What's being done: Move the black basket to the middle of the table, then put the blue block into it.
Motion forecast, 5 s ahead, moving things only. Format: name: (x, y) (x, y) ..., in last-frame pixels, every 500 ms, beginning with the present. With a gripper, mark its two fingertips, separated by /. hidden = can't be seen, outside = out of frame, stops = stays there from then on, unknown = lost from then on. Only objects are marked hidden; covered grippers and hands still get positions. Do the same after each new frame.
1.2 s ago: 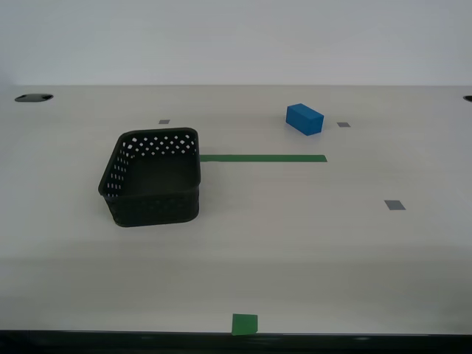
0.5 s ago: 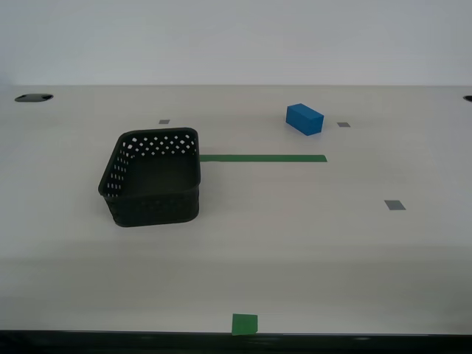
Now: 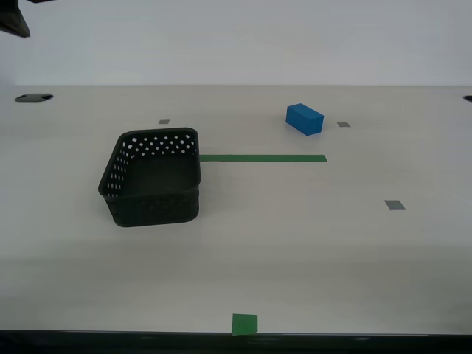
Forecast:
black perforated basket: (151, 177) (151, 177) (151, 177) (151, 177) (157, 168) (194, 127) (236, 126) (244, 140) (244, 147) stops
robot's left gripper: (29, 40)/(29, 40) (92, 121)/(93, 121) (96, 164)/(126, 155) (108, 190)/(141, 184) (128, 183)/(128, 183) (180, 117)/(180, 117) (212, 129)/(212, 129) (209, 127)/(221, 125) (193, 94)/(206, 91) (171, 81)/(172, 81) (143, 80)/(144, 80)
robot's right gripper: outside outside outside outside outside outside outside outside outside (413, 4)/(413, 4) (342, 56)/(366, 57)

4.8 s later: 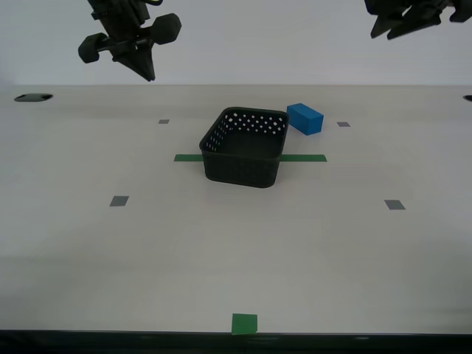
blue block: (305, 119) (305, 119) (294, 123) (294, 122) (273, 101) (253, 80) (242, 116) (237, 147) stops
robot's right gripper: (370, 38)/(385, 40) (309, 88)/(335, 88) (282, 118)/(303, 116) (291, 132)/(305, 130) (296, 79)/(310, 78) (267, 59)/(280, 64) (247, 90)/(260, 90) (246, 92)/(275, 90) (279, 86)/(309, 75) stops

